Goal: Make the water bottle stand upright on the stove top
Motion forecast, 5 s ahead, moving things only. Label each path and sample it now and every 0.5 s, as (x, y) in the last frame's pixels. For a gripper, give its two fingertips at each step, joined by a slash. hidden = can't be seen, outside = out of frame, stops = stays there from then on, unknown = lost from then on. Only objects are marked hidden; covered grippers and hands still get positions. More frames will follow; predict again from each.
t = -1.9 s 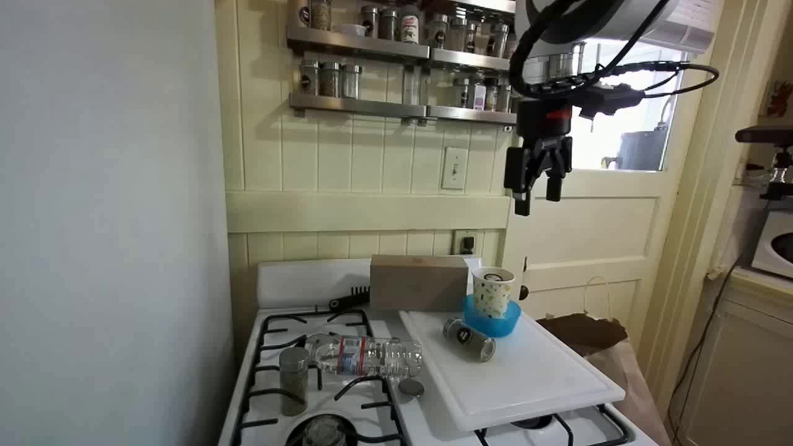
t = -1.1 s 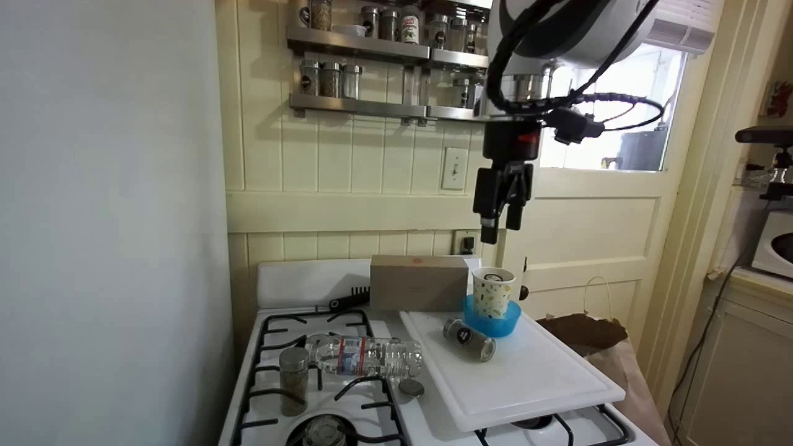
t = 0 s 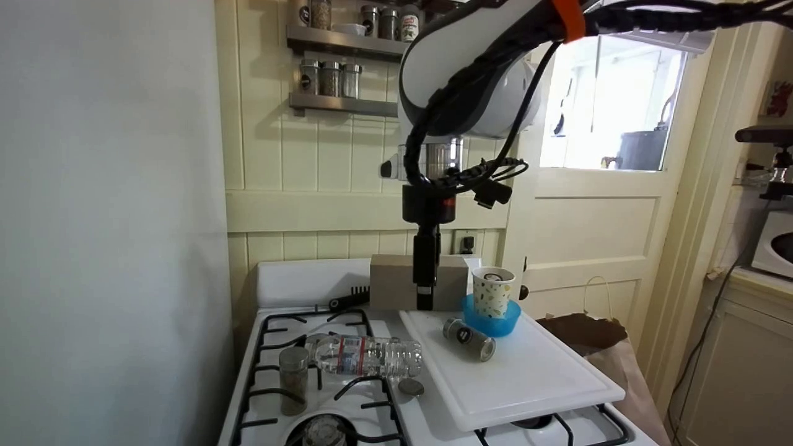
gripper: (430, 286)/(426, 309) (366, 305)/(370, 334) (307, 312)/(311, 341) (317, 307)/(323, 330) (314, 321)/(319, 343) (321, 334)/(324, 347) (319, 337)/(320, 350) (316, 339)/(316, 355) (317, 351)/(316, 361) (320, 355)/(320, 374) (322, 360)/(322, 373)

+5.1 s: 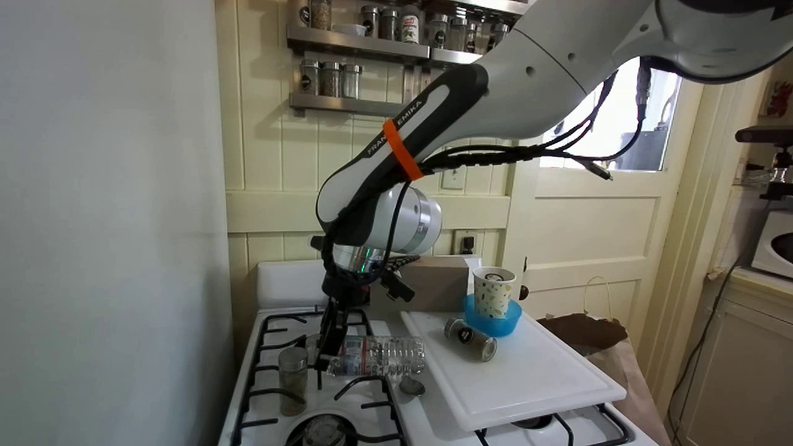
clear plastic water bottle: (370, 357) (352, 331) (335, 287) (331, 240) (333, 220) (333, 223) (333, 227) (334, 250) (332, 265) hidden hidden
gripper: (321, 359)/(321, 370) (301, 327)/(300, 339) (291, 270)/(284, 279) (297, 206)/(286, 209) (307, 176)/(295, 180) (317, 169)/(304, 174) (311, 176)/(298, 183) (309, 210)/(296, 219) (310, 215)/(297, 225) (298, 238)/(285, 247) (288, 239)/(274, 249)

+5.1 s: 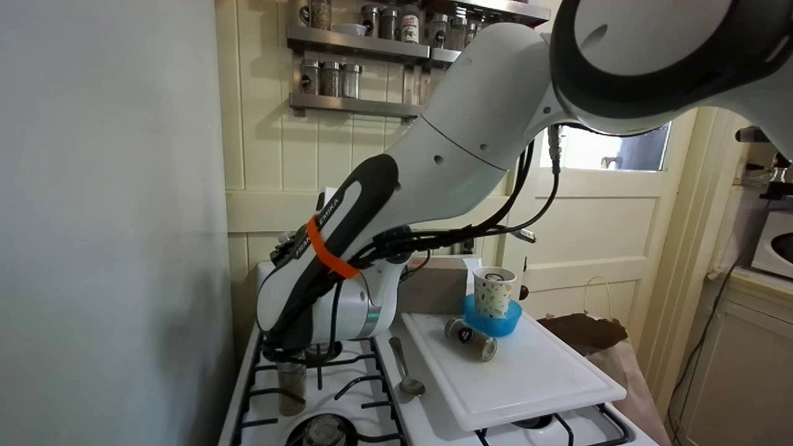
gripper: (290, 240)/(276, 250) (288, 251)/(275, 261) (280, 235)/(266, 245) (287, 230)/(273, 240) (303, 209)/(287, 217) (301, 227)/(285, 234) (306, 242)/(290, 249) (297, 244)/(281, 251) (300, 244)/(276, 254) (307, 220)/(266, 234) (312, 158)/(269, 168)

